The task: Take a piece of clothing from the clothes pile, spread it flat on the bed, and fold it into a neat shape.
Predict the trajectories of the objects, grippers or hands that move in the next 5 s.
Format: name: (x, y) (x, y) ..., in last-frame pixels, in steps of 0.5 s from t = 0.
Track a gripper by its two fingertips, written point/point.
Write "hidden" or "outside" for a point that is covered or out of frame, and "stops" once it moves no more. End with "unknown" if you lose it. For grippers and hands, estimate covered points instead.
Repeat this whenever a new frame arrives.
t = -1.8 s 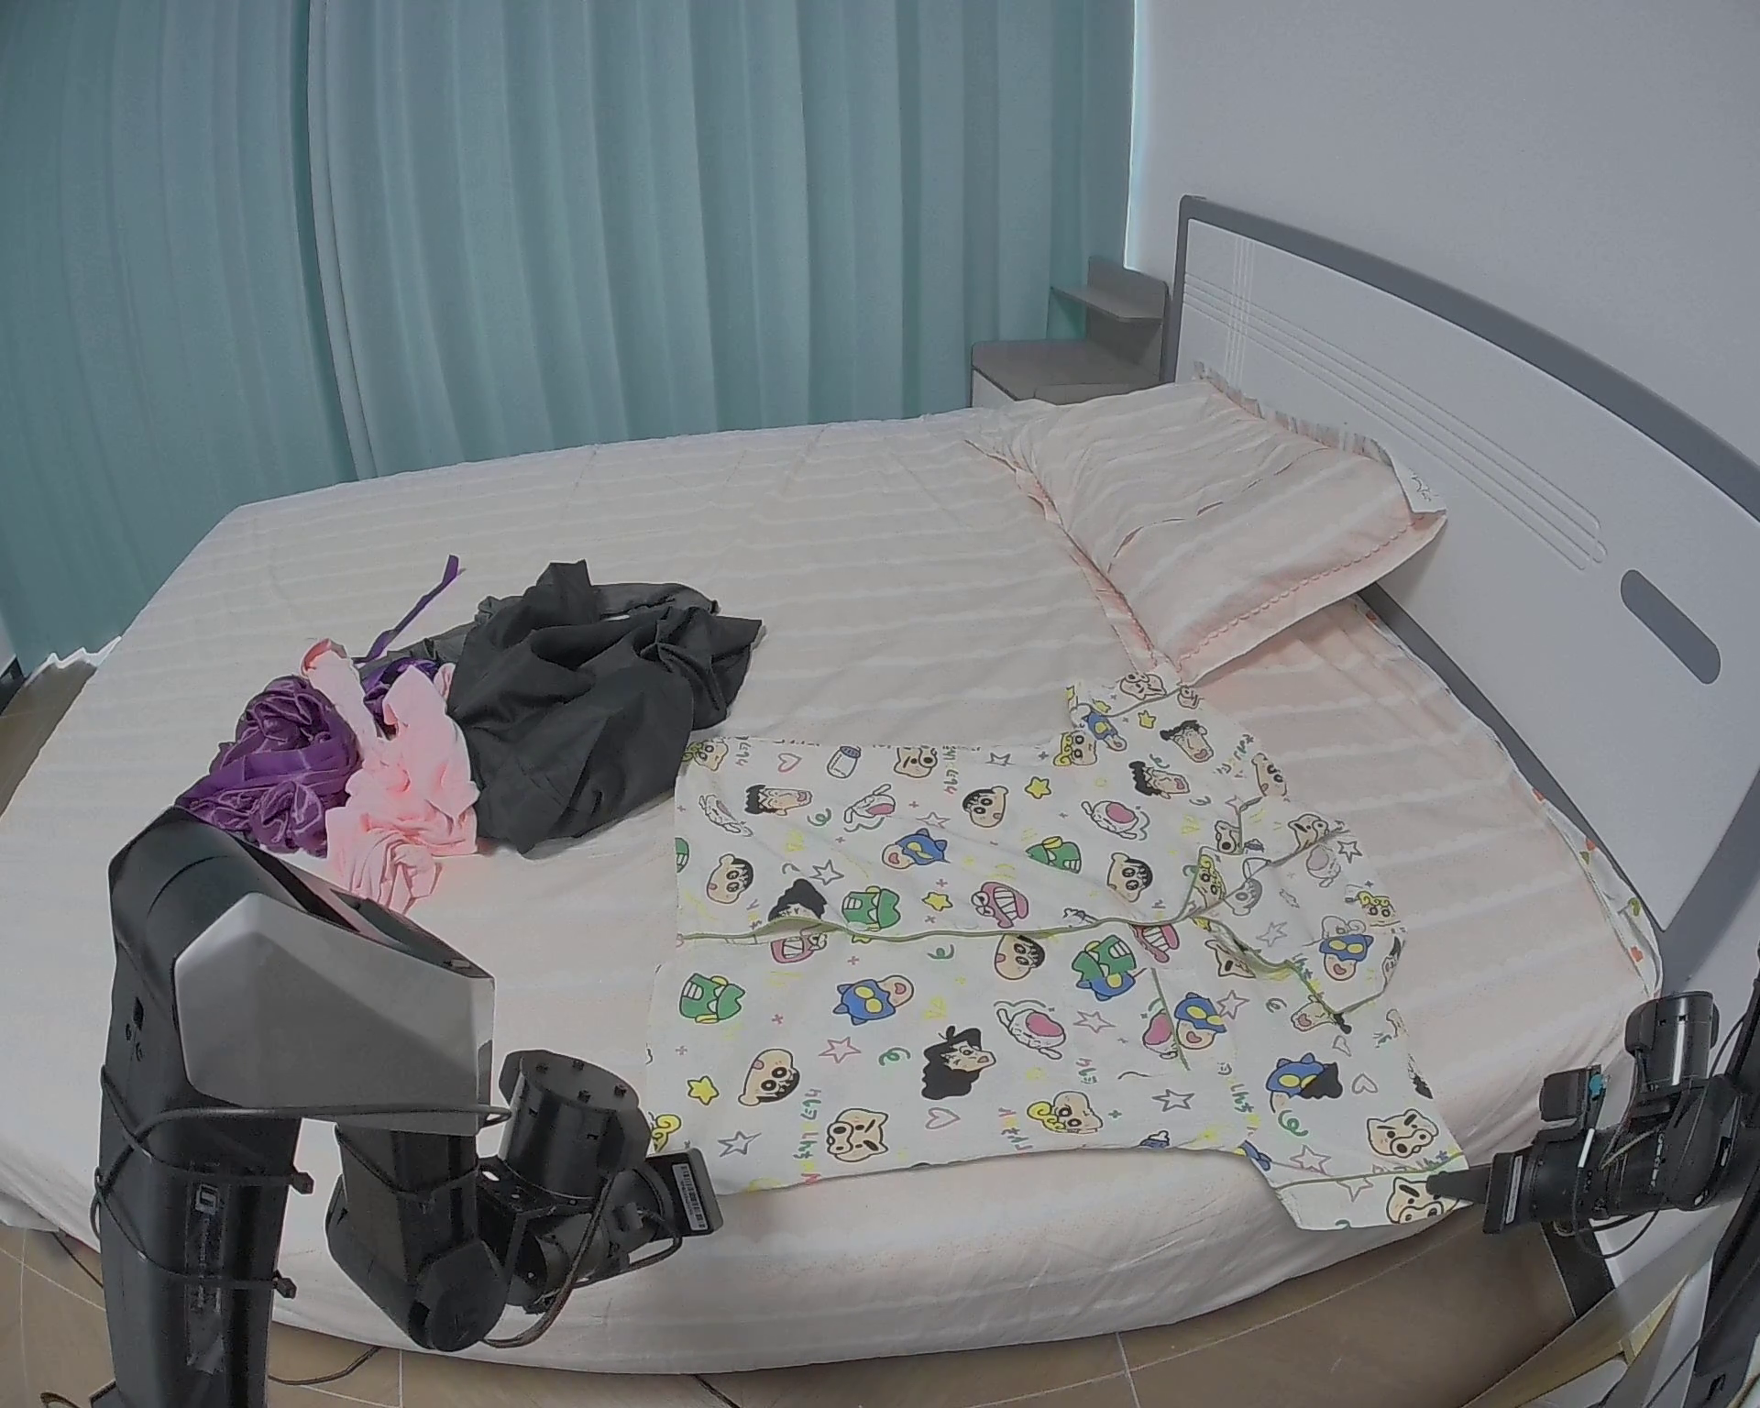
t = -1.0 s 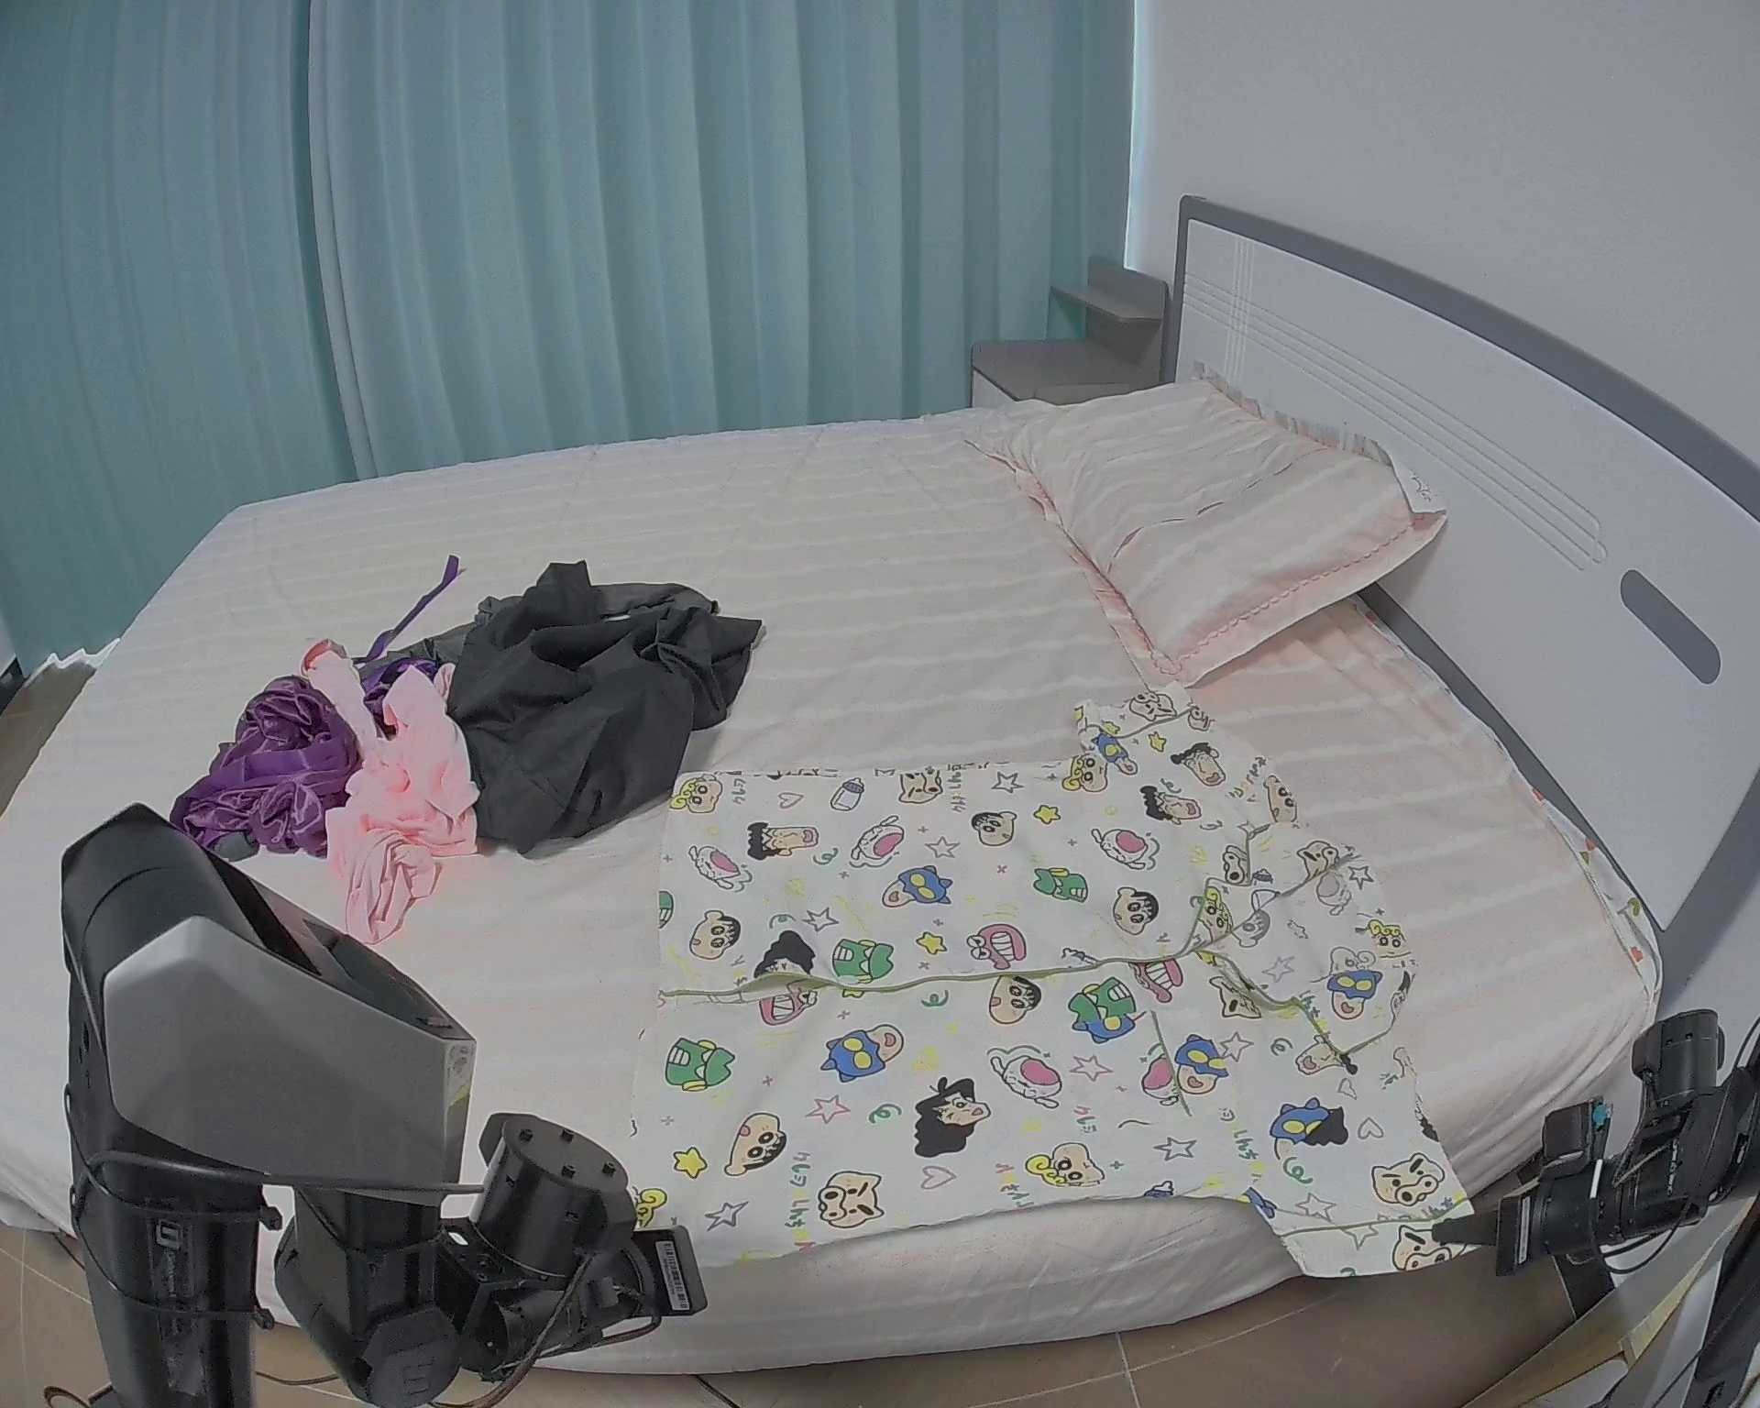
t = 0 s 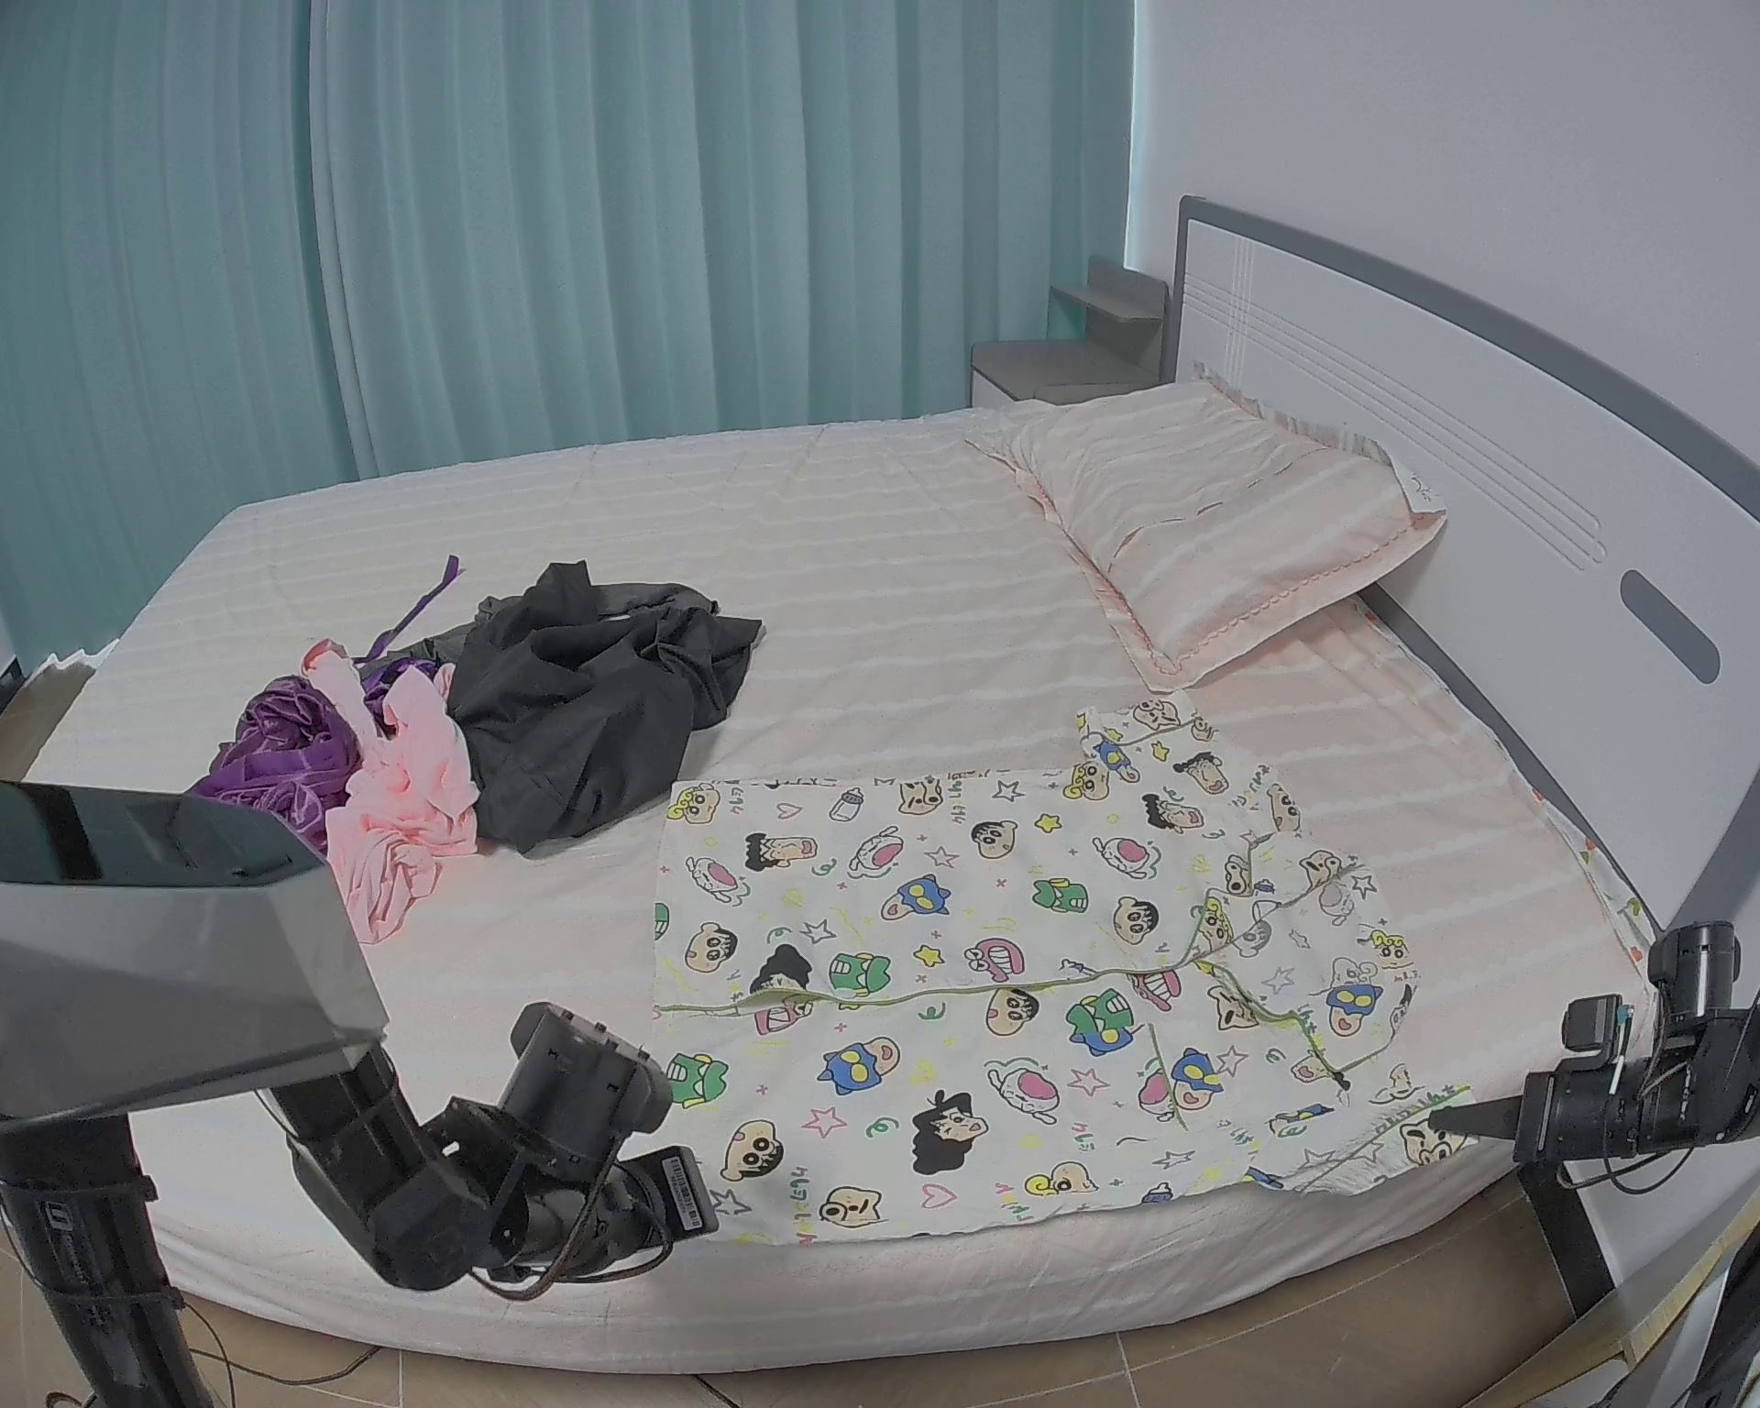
white cartoon-print pajama shirt: (1031, 990) (1034, 973) (1034, 952) (1032, 936) (1031, 924) stops
robot's left gripper: (675, 1208)/(682, 1206) (691, 1145)/(698, 1141) (702, 1065)/(707, 1060) (685, 1020)/(690, 1015) (688, 971)/(693, 967) (703, 962)/(708, 957) (697, 962)/(702, 958) (667, 995)/(737, 930) (607, 1004)/(693, 906) (598, 1064)/(666, 940) (601, 1106)/(664, 978)
robot's right gripper: (1434, 1119)/(1436, 1119) (1429, 1053)/(1432, 1054) (1421, 989)/(1423, 991) (1403, 940)/(1406, 941) (1383, 894)/(1386, 896) (1366, 878)/(1369, 880) (1351, 862)/(1354, 865) (1335, 842)/(1368, 882) (1357, 799)/(1404, 893) (1315, 822)/(1365, 921) (1280, 874)/(1338, 961)

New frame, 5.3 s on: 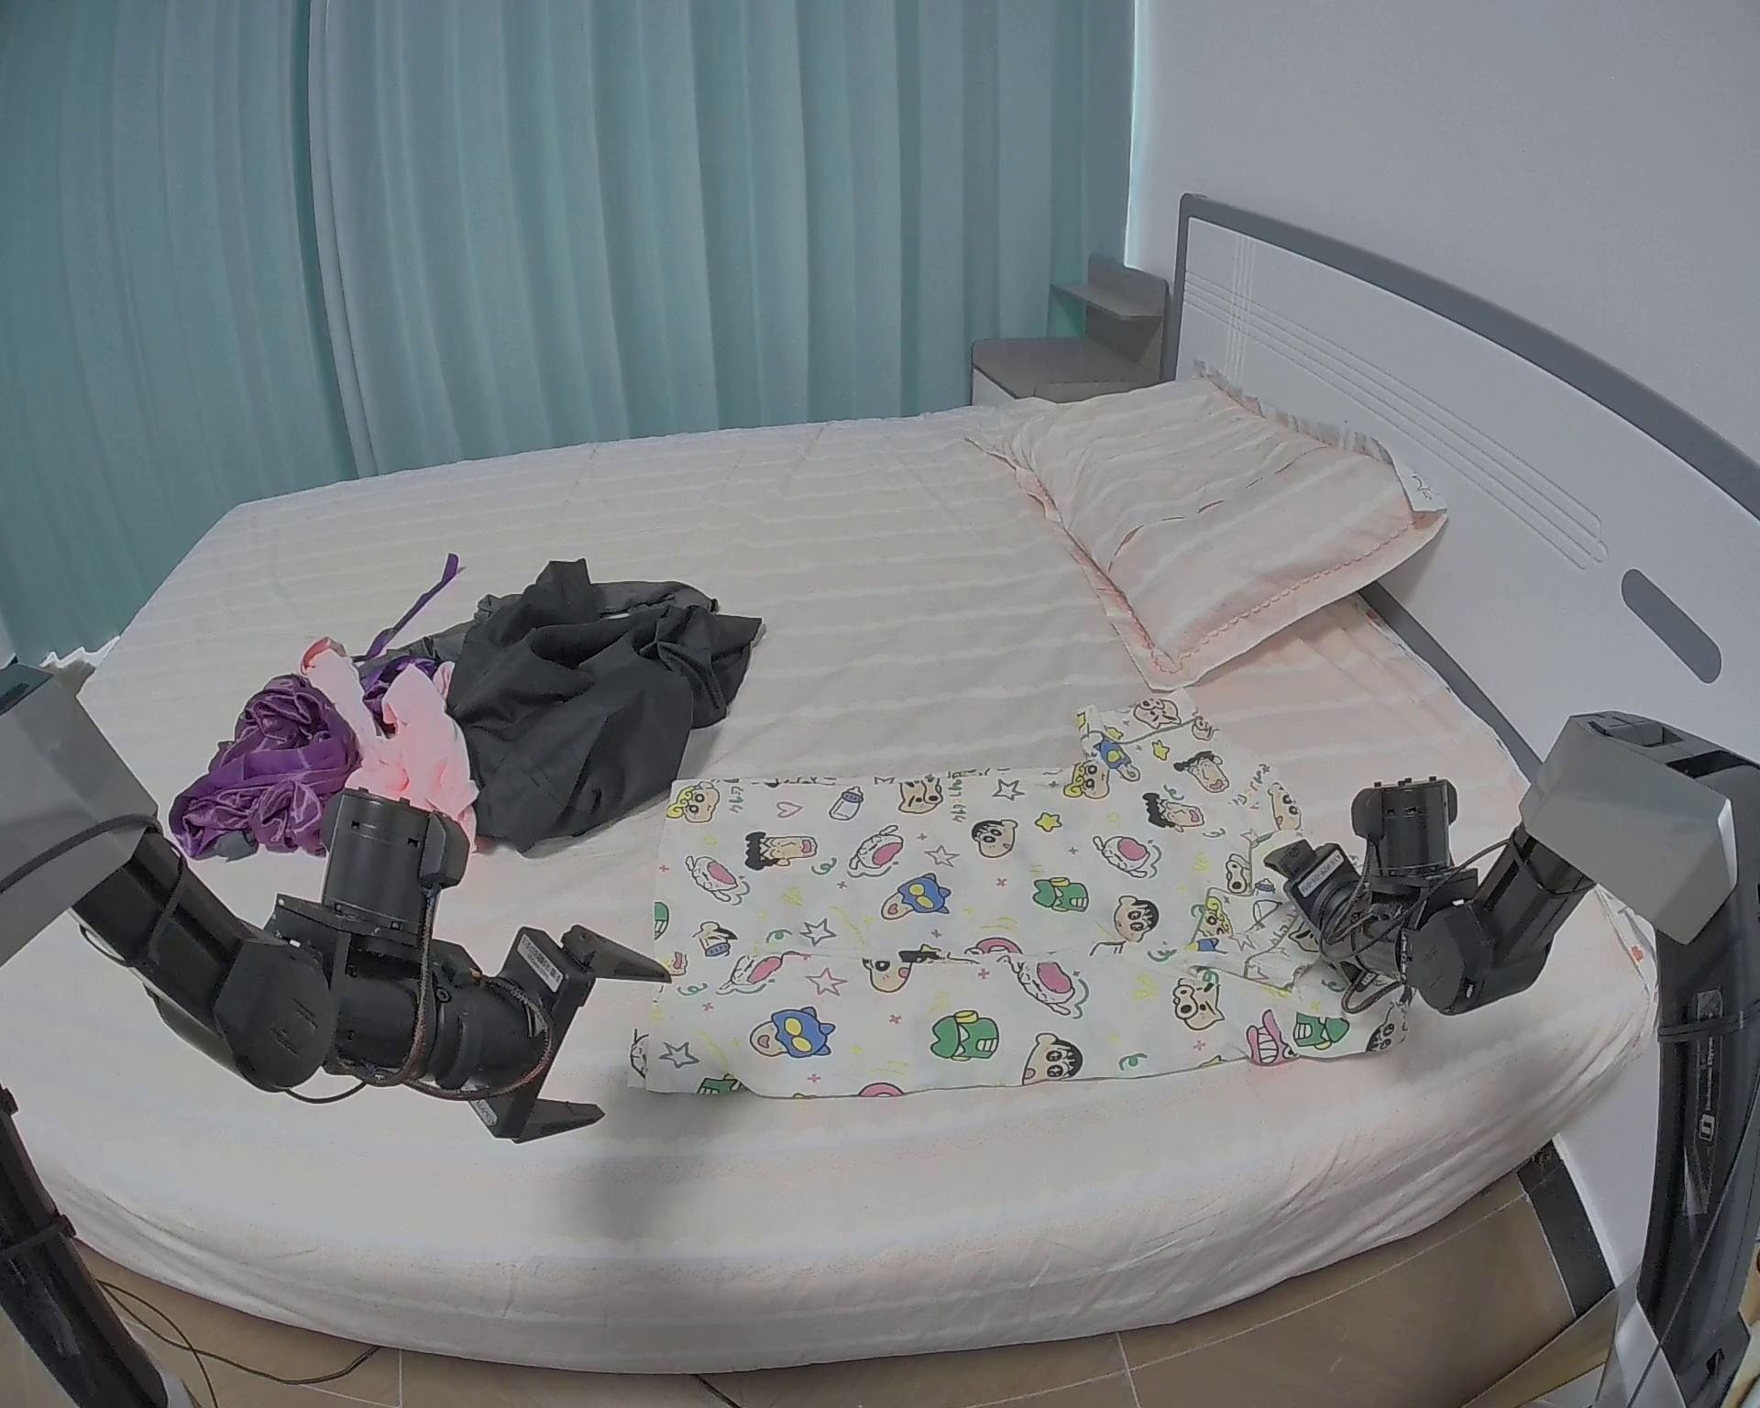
white cartoon-print pajama shirt: (1031, 918) (1031, 918) (1031, 919) (1031, 920) (1031, 921) (1031, 921) (1031, 921) (1031, 921) (1031, 921) (1036, 952) (1039, 1004)
robot's right gripper: (1273, 863)/(1330, 947) (1311, 922)/(1314, 925) (1329, 924)/(1333, 928) (1334, 961)/(1337, 965) (1324, 1003)/(1340, 1019) (1256, 966)/(1337, 1046) (1127, 929)/(1214, 1005) (1112, 921)/(1195, 992) (1150, 929)/(1238, 1002) (1168, 942)/(1255, 1013) (1167, 942)/(1254, 1013)

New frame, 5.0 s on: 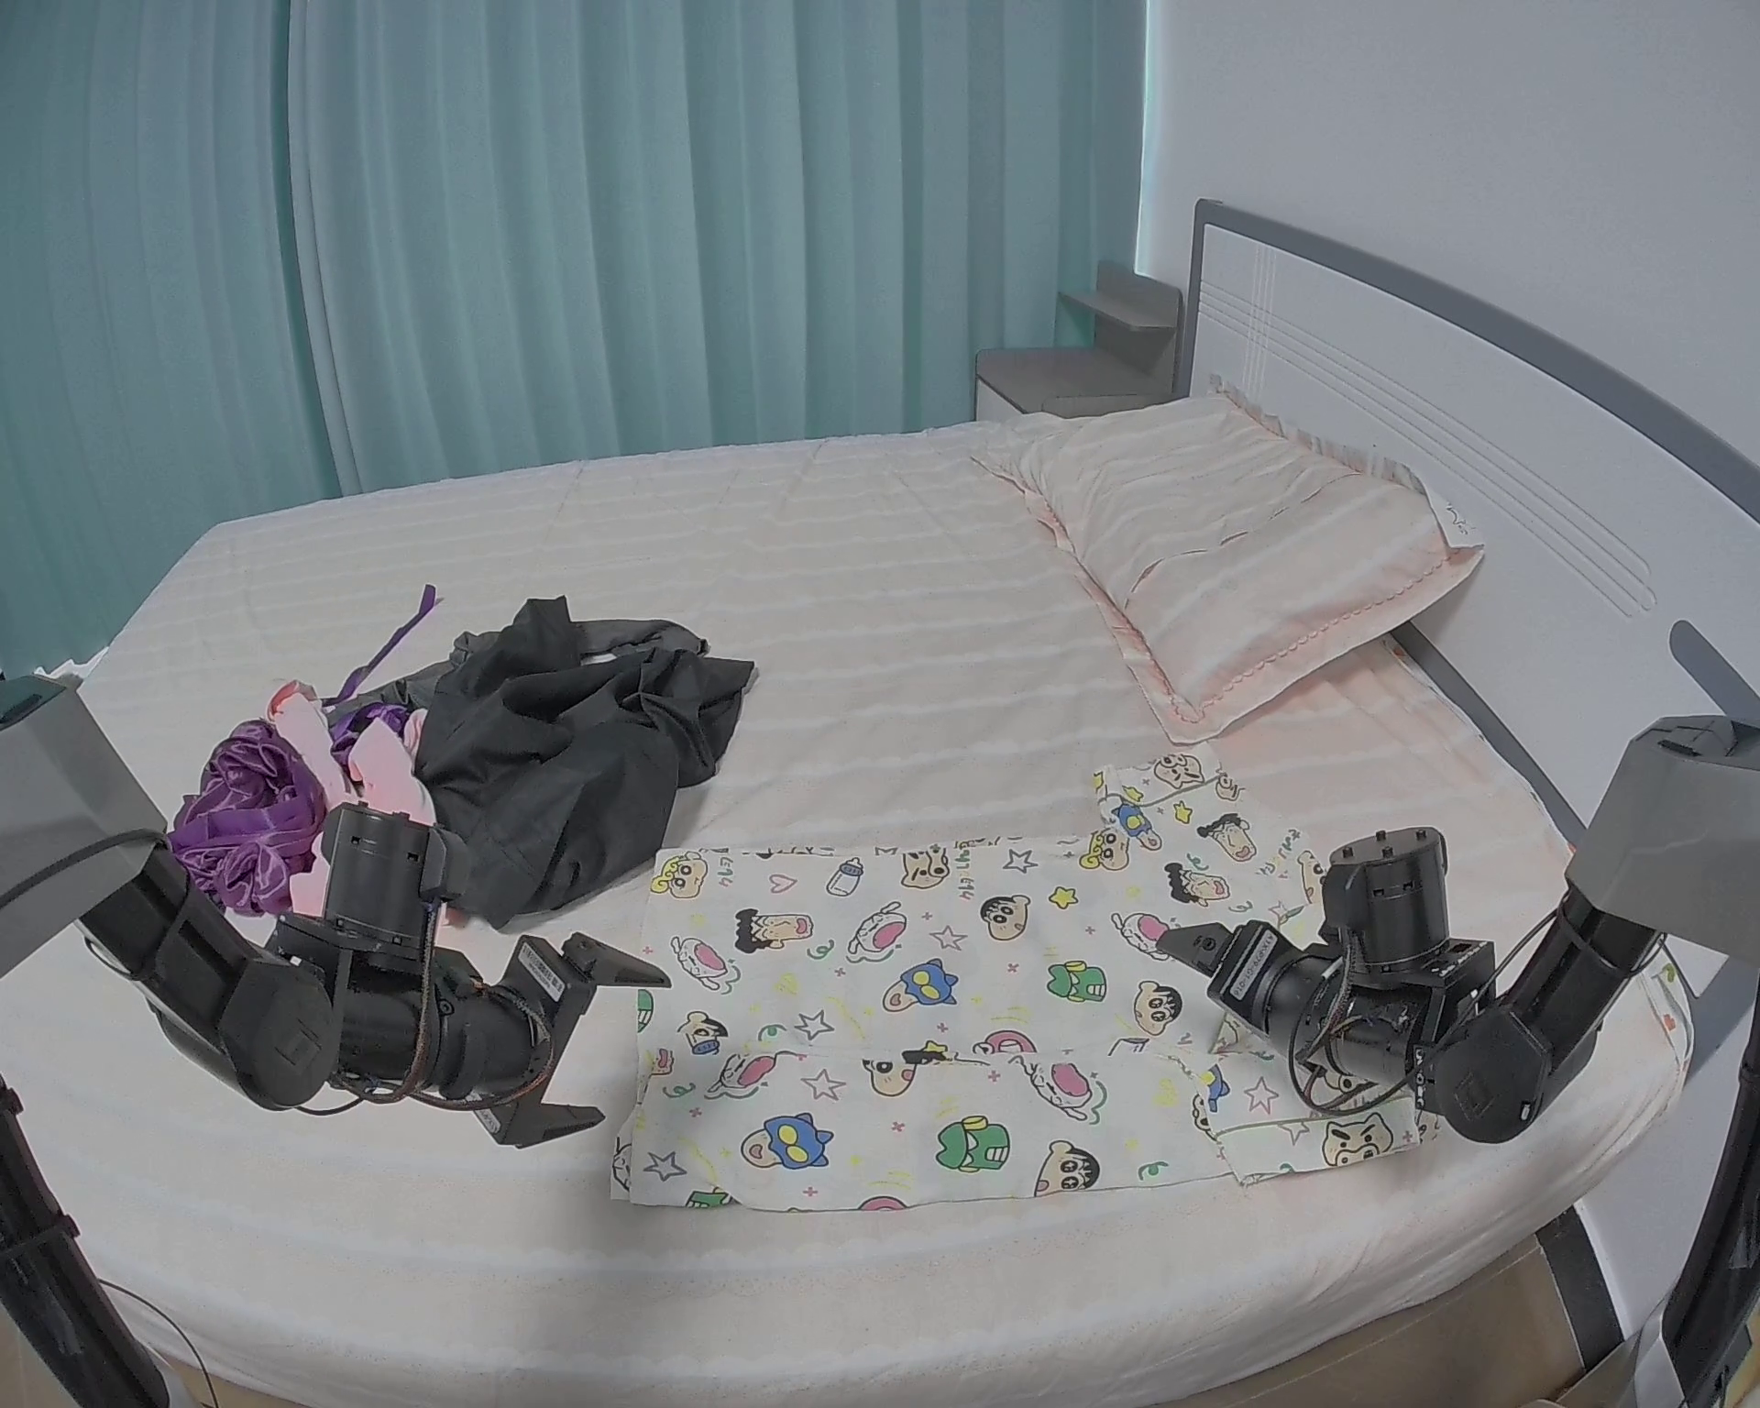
white cartoon-print pajama shirt: (1039, 1004) (1017, 1009) (993, 1023) (993, 1023) (993, 1023) (991, 1029) stops
robot's left gripper: (602, 1110)/(664, 983) (609, 1123)/(677, 999) (557, 1102)/(655, 1028) (543, 1135)/(653, 1114) (552, 1163)/(663, 1146) (583, 1181)/(589, 1180) (555, 1223)/(561, 1222) (511, 1175)/(626, 1157) (557, 1112)/(666, 1082) (614, 1104)/(633, 1100) (597, 1112)/(601, 1111)
robot's right gripper: (1167, 942)/(1254, 1013) (1169, 939)/(1256, 1011) (1160, 952)/(1249, 1020) (1151, 962)/(1243, 1028) (1147, 959)/(1239, 1025) (1148, 956)/(1239, 1023) (1147, 956)/(1239, 1023) (1146, 957)/(1238, 1024) (1147, 957)/(1239, 1024) (1147, 959)/(1239, 1026) (1247, 964)/(1345, 1005)

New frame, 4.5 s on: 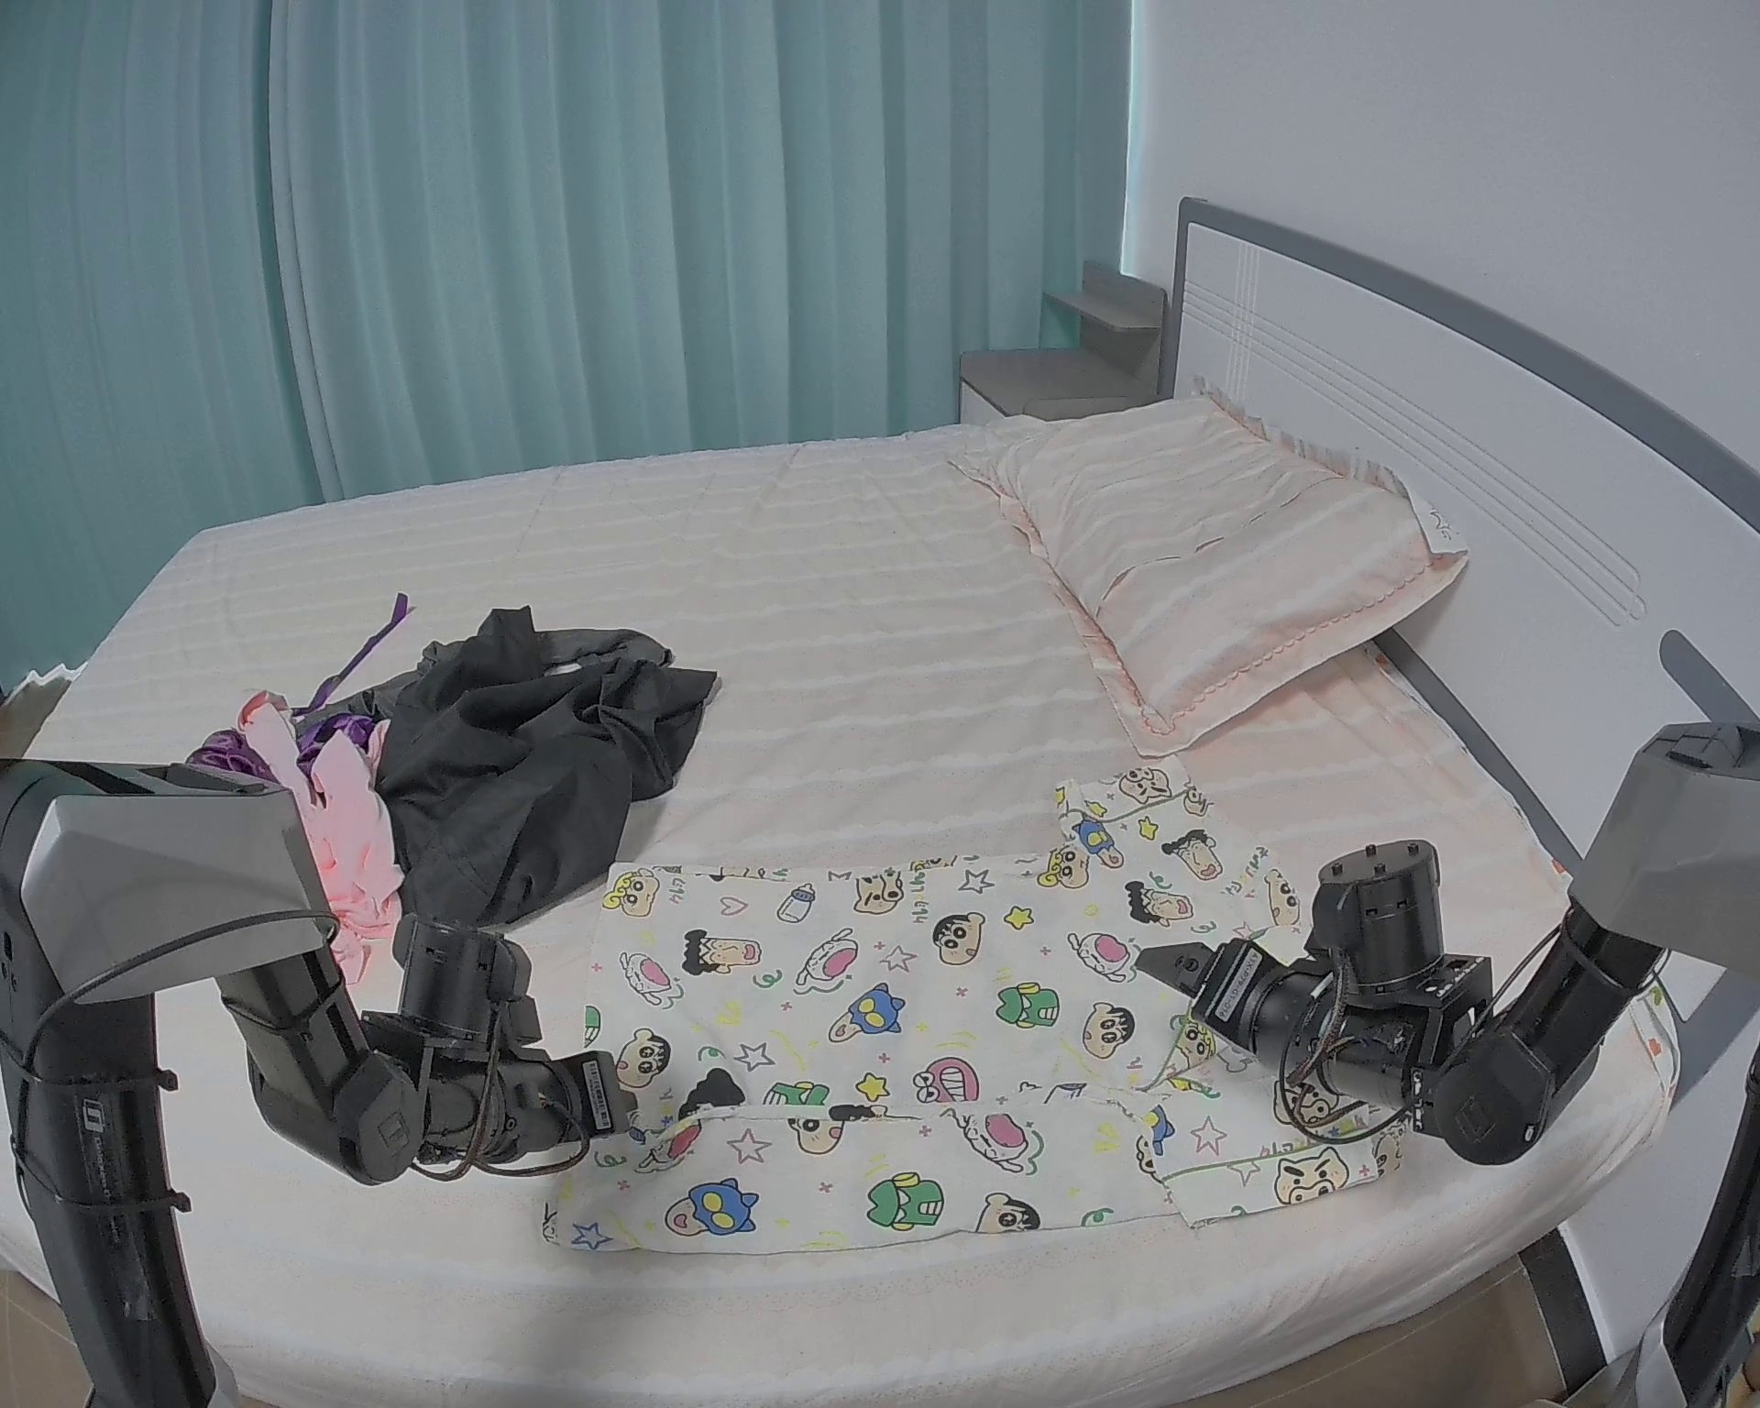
white cartoon-print pajama shirt: (987, 1037) (987, 1037) (987, 1037) (987, 1037) (987, 1035) (987, 1028) (987, 1026) (987, 1030) (986, 1048) (970, 1063) (923, 1069)
robot's left gripper: (614, 1104)/(633, 1100) (597, 1112)/(601, 1111) (579, 1113)/(584, 1111) (580, 1106)/(584, 1105) (583, 1098)/(587, 1097) (573, 1091)/(578, 1089) (570, 1089)/(582, 1085) (503, 1094)/(606, 1055) (486, 1085)/(574, 1014) (507, 1114)/(597, 1044) (514, 1112)/(600, 1035)
robot's right gripper: (1147, 959)/(1239, 1026) (1247, 964)/(1345, 1005) (1334, 1045)/(1416, 1049) (1303, 1073)/(1373, 1073) (1327, 1075)/(1330, 1075) (1338, 1007)/(1340, 1008) (1328, 997)/(1342, 1001) (1314, 986)/(1382, 1005) (1317, 975)/(1388, 1004) (1272, 1013)/(1346, 1048) (1262, 1005)/(1338, 1038)

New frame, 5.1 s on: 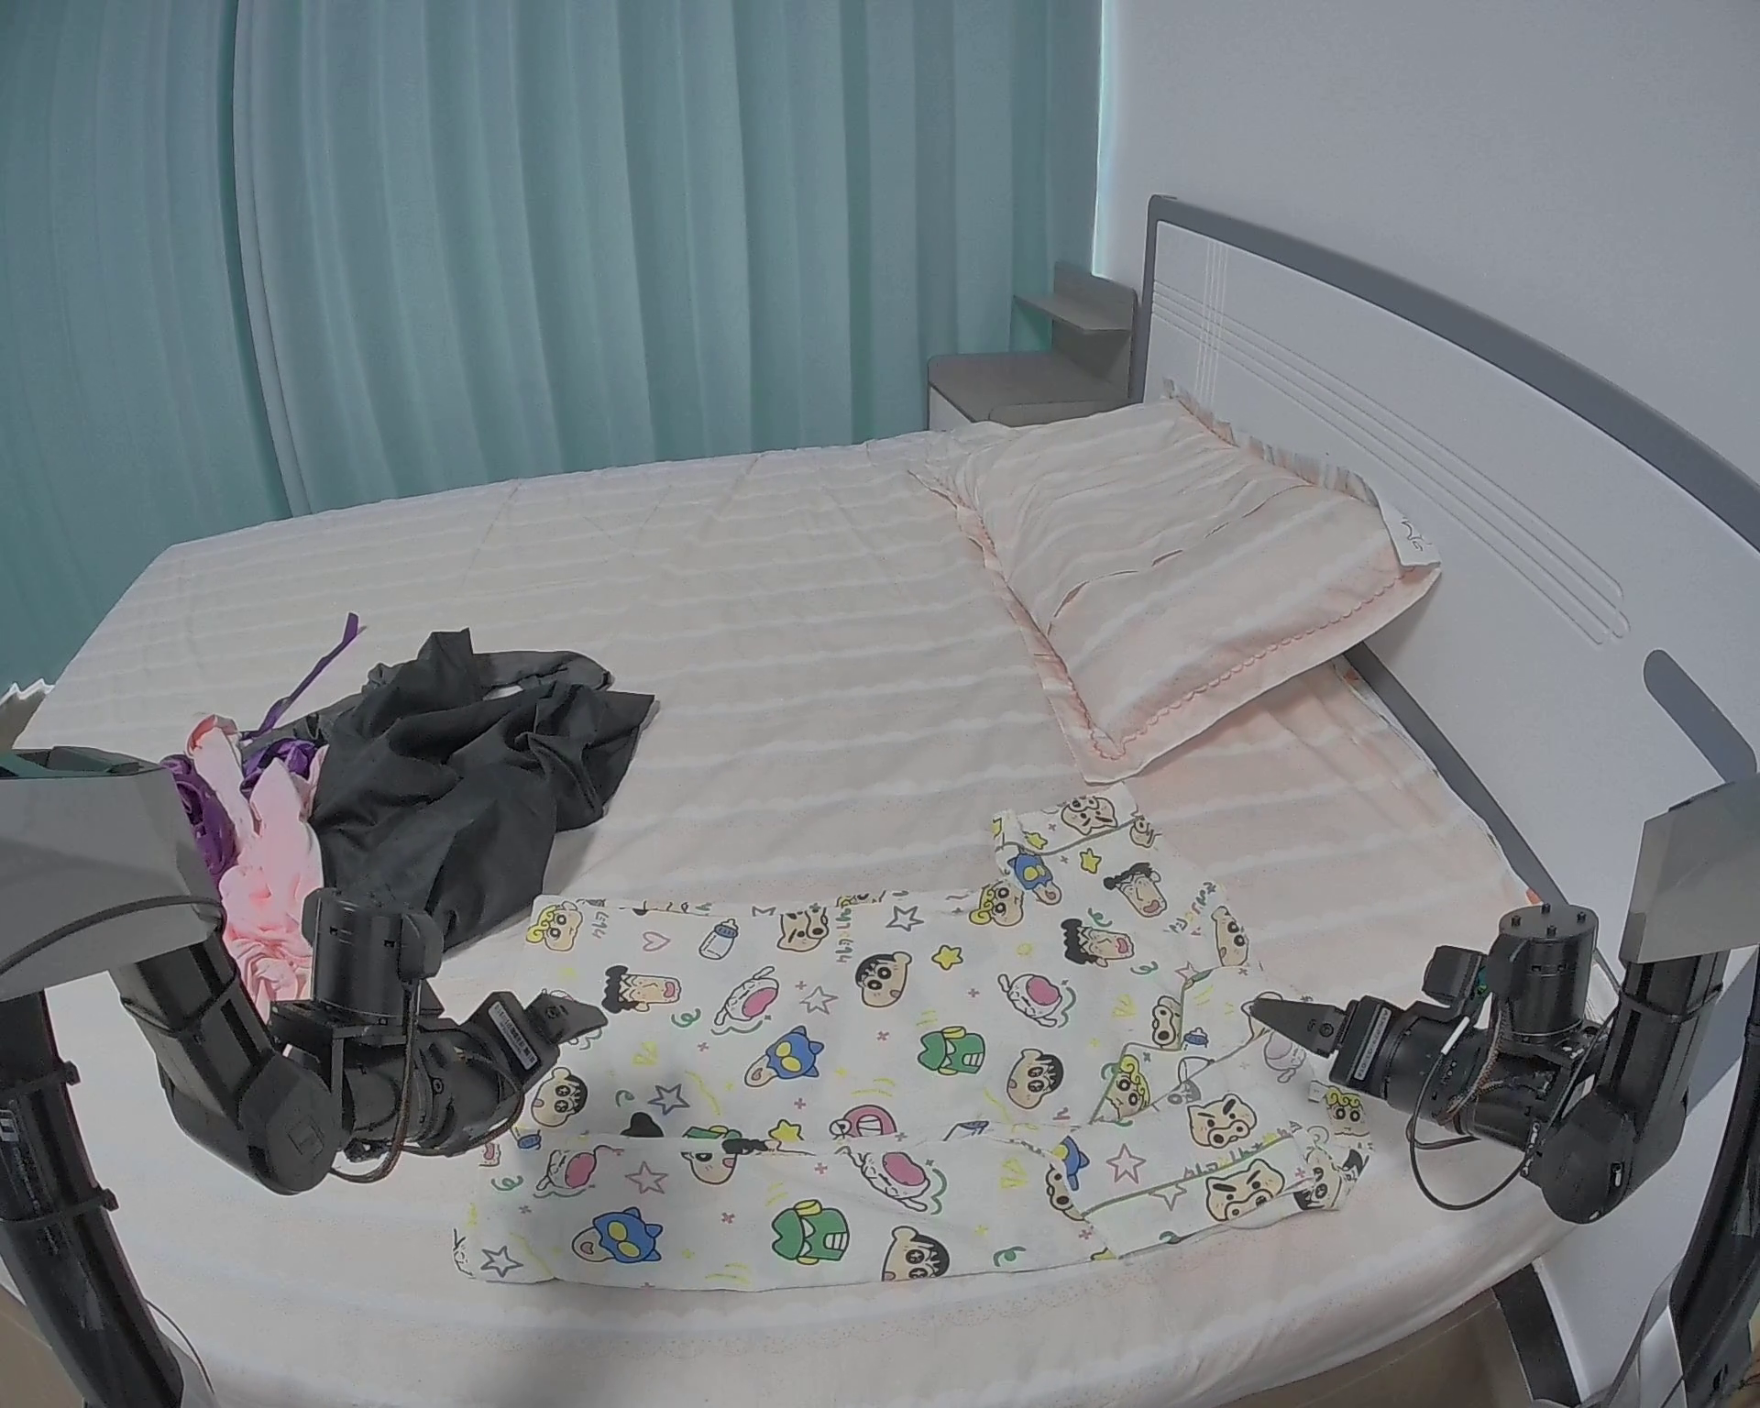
robot's left gripper: (517, 1102)/(599, 1021) (496, 977)/(575, 895) (507, 924)/(587, 856) (521, 941)/(600, 877) (576, 907)/(580, 904) (545, 885)/(548, 881) (536, 881)/(539, 877) (535, 881)/(538, 877) (536, 882)/(539, 878) (533, 863)/(535, 859) (530, 855)/(533, 851)
robot's right gripper: (1259, 1006)/(1336, 1039) (1248, 1020)/(1327, 1051) (1247, 1042)/(1326, 1072) (1244, 1048)/(1324, 1078) (1210, 984)/(1292, 1017) (1200, 818)/(1281, 860) (1171, 797)/(1254, 836) (1082, 829)/(1170, 860) (1105, 838)/(1108, 840) (1147, 820)/(1150, 822) (1163, 795)/(1166, 797)

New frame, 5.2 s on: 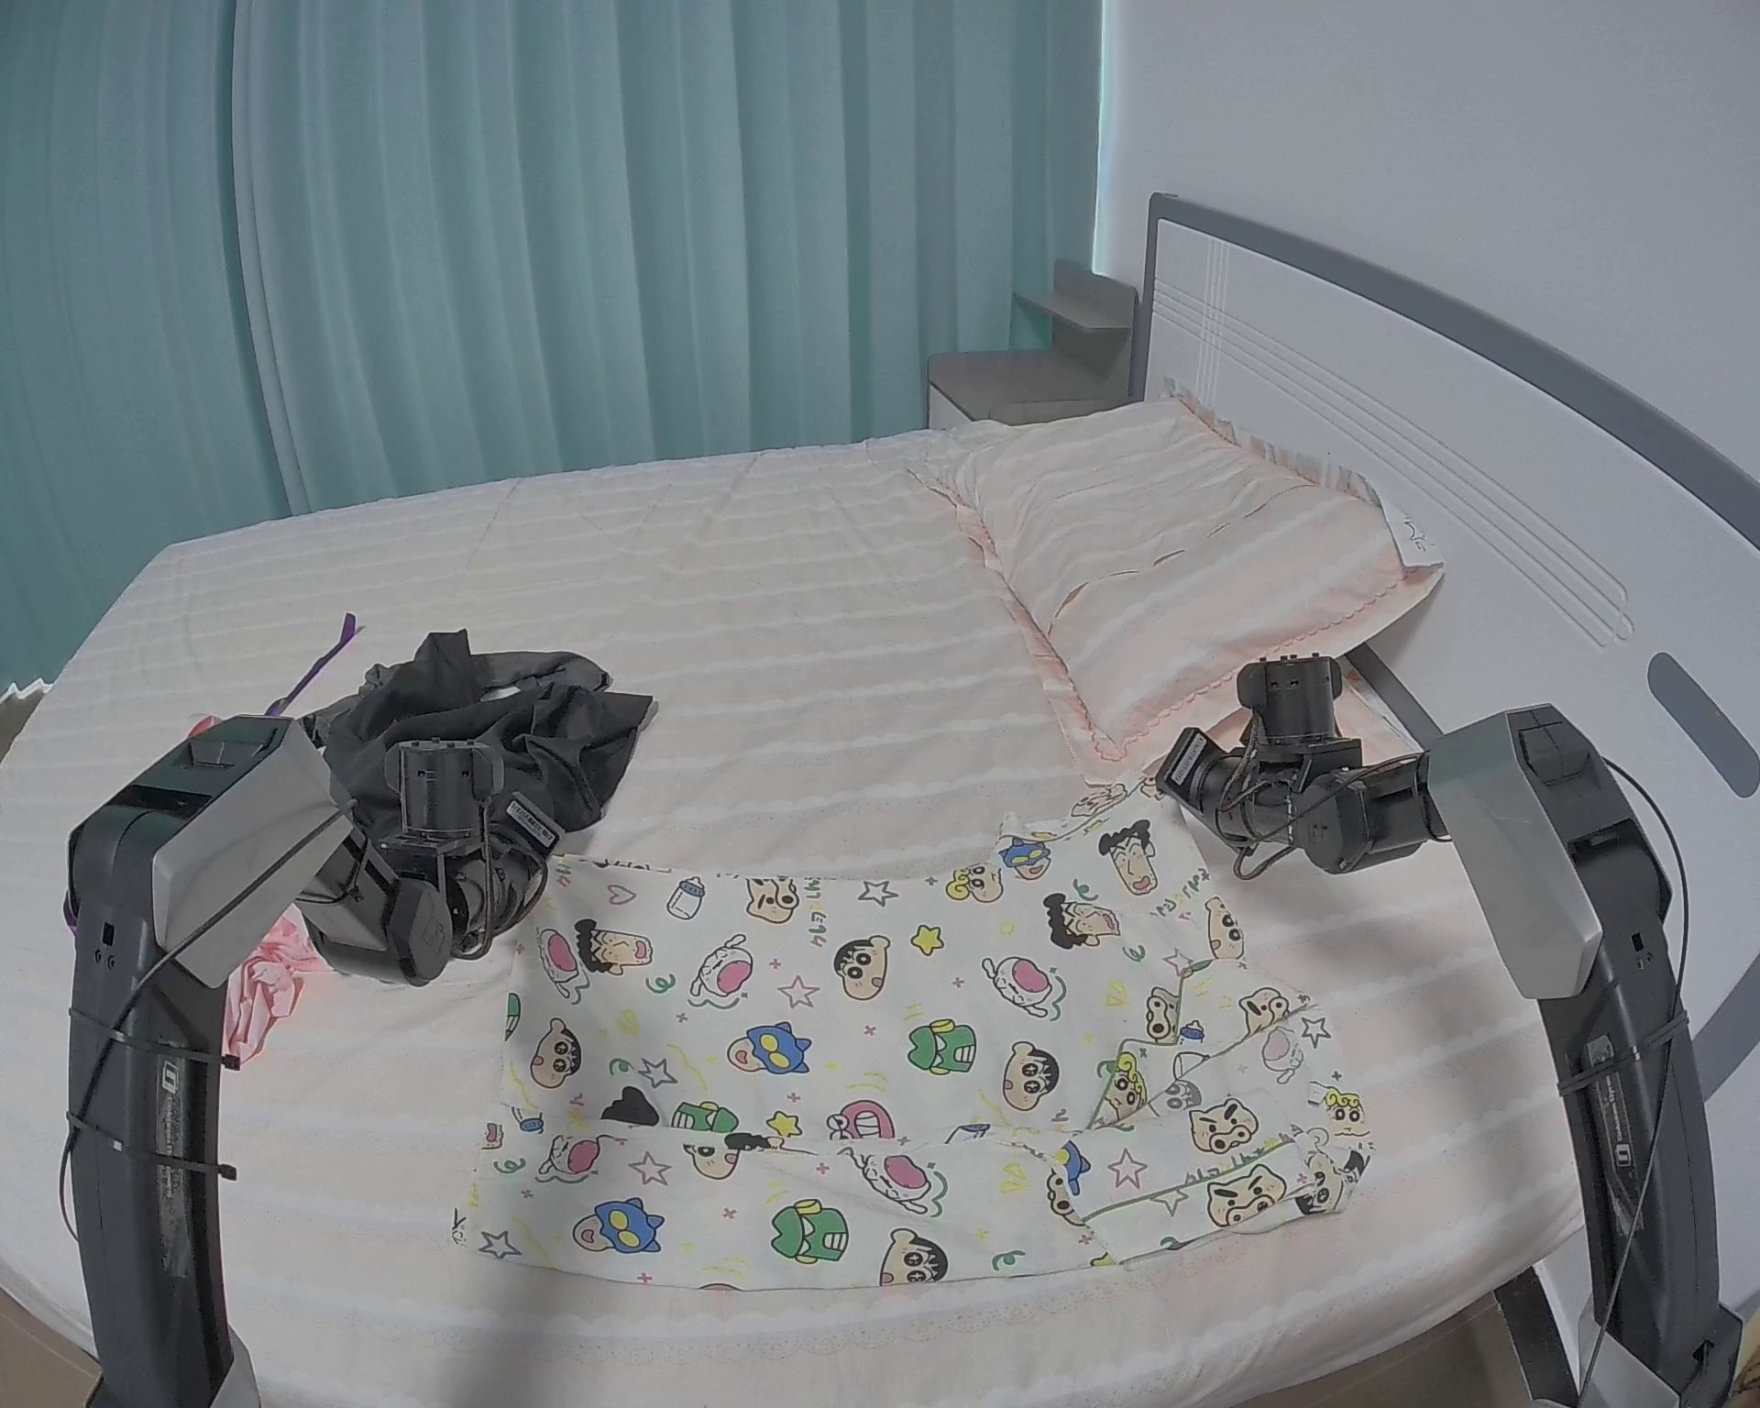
white cartoon-print pajama shirt: (907, 1053) (907, 1051) (907, 1056) (907, 1061) (910, 1089) (916, 1119) (918, 1124) (920, 1129) (921, 1131) (918, 1120) (915, 1109)
robot's left gripper: (531, 850)/(533, 846) (528, 838)/(531, 834) (537, 843)/(540, 839) (521, 850)/(525, 846) (507, 919)/(511, 916) (509, 1008)/(513, 1005) (507, 1091)/(512, 1088) (516, 1090)/(521, 1088) (517, 1092)/(521, 1089) (517, 1088)/(521, 1085) (518, 1031)/(522, 1028)
robot's right gripper: (1168, 784)/(1171, 787) (1172, 781)/(1175, 784) (1182, 812)/(1185, 814) (1210, 832)/(1213, 835) (1241, 889)/(1244, 891) (1277, 972)/(1280, 973) (1286, 1037)/(1297, 1042) (1202, 1001)/(1280, 1041) (1173, 1020)/(1255, 1056) (1220, 1041)/(1224, 1043) (1266, 1019)/(1270, 1020)

